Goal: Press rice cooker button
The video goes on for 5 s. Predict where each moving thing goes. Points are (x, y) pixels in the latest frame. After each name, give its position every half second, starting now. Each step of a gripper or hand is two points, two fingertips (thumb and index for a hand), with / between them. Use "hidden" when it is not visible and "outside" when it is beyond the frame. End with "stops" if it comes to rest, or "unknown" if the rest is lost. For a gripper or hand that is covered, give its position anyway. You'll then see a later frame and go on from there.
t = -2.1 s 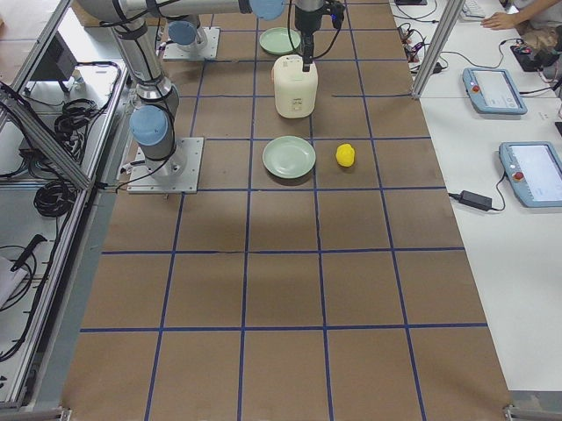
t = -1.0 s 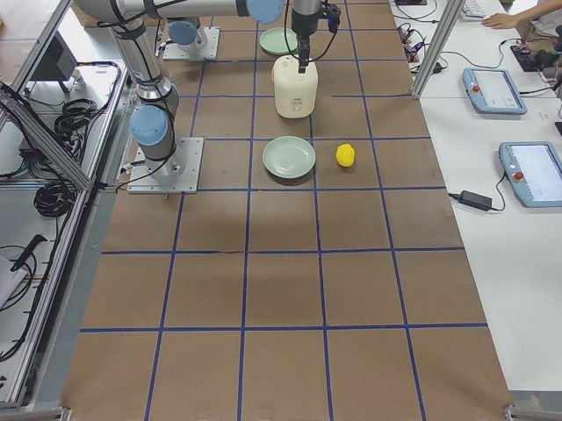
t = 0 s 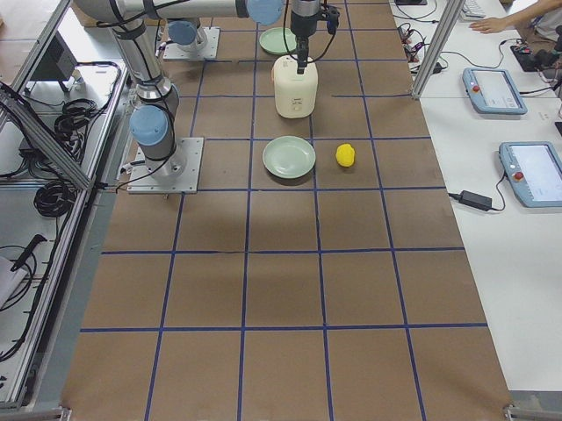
robot's right gripper: (299, 55)/(301, 73) (300, 54)/(301, 73) (300, 54)/(302, 72) (300, 55)/(301, 73) (298, 62)/(298, 66) (298, 58)/(298, 58) (301, 64)/(301, 64) (299, 71)/(299, 71) (297, 75)/(297, 75) stops

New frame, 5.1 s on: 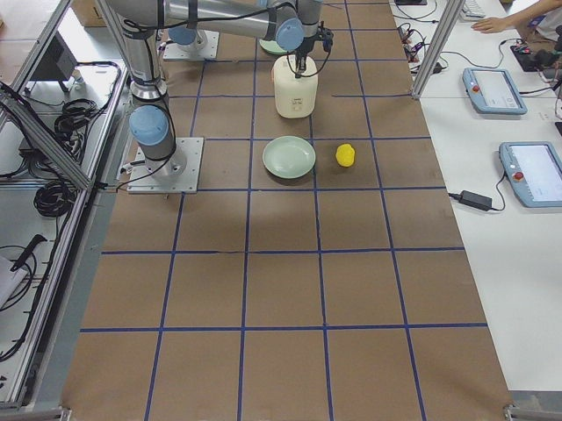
cream rice cooker: (295, 86) (295, 86) (295, 86) (295, 85) (295, 84) (295, 82) (295, 78) (294, 75) stops
human hand: (480, 22)/(471, 25) (480, 22)/(471, 25) (480, 22)/(471, 25) (481, 22)/(472, 25) (483, 21)/(475, 25) (484, 21)/(476, 24) (485, 21)/(477, 24) (485, 20)/(477, 24) (490, 22)/(483, 26) (504, 28)/(497, 31) (517, 34)/(511, 37)
robot's right gripper: (298, 77)/(298, 77) (299, 78)/(299, 78) (298, 78)/(298, 78) (298, 76)/(298, 76) (303, 61)/(303, 62) (307, 47)/(308, 53) (306, 40)/(309, 58) (306, 48)/(308, 67) stops

